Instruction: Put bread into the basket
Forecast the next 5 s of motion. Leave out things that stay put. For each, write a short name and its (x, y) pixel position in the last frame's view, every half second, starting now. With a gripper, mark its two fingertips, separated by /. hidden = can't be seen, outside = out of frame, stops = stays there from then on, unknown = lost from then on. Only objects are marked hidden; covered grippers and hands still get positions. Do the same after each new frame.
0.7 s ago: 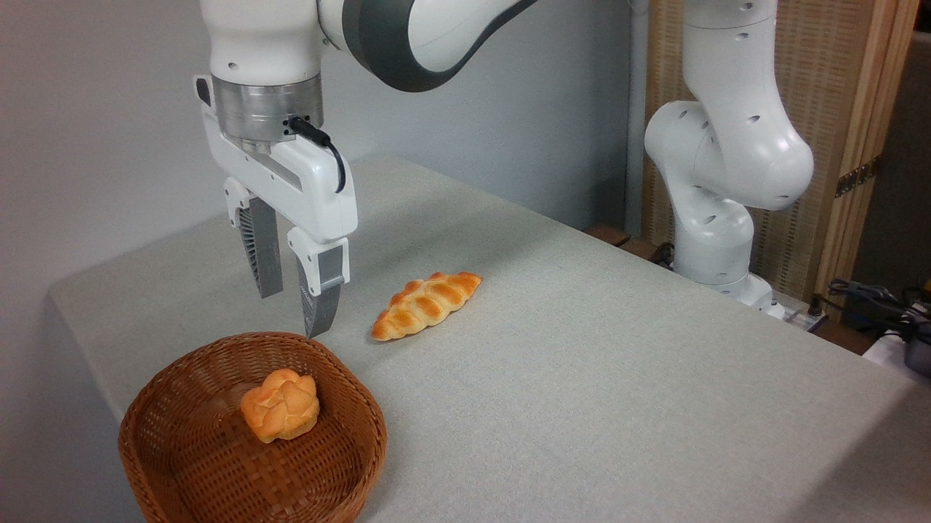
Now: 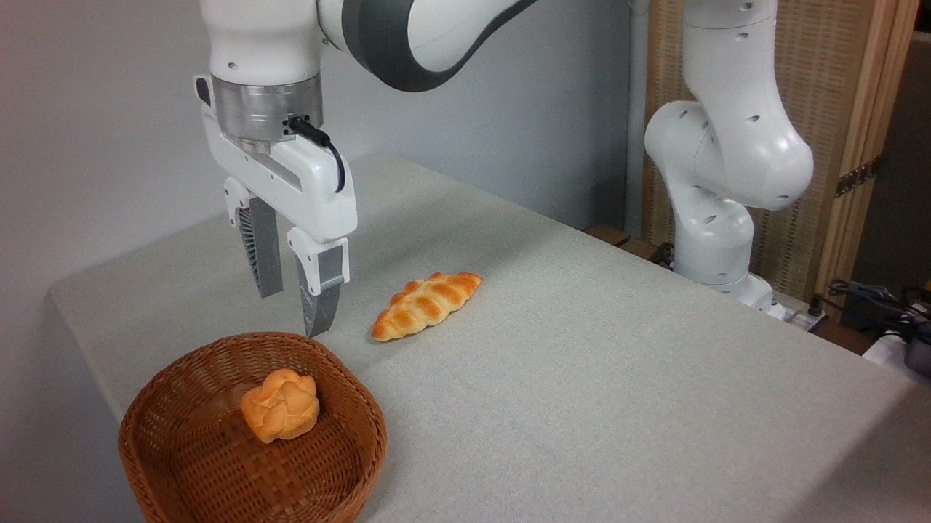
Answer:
long braided golden bread: (426, 305) (426, 305) (426, 305) (426, 305) (426, 305) (426, 305) (427, 306) (427, 307) (425, 307) (348, 292) (248, 316)
robot gripper: (271, 293)/(317, 333) (305, 285)/(347, 322) (339, 276)/(378, 310) (366, 274)/(401, 307) (384, 284)/(415, 314) (402, 294)/(428, 321) (412, 301)/(432, 323) (413, 303)/(429, 319) (409, 301)/(423, 315) (333, 285)/(351, 300) (234, 300)/(261, 323)

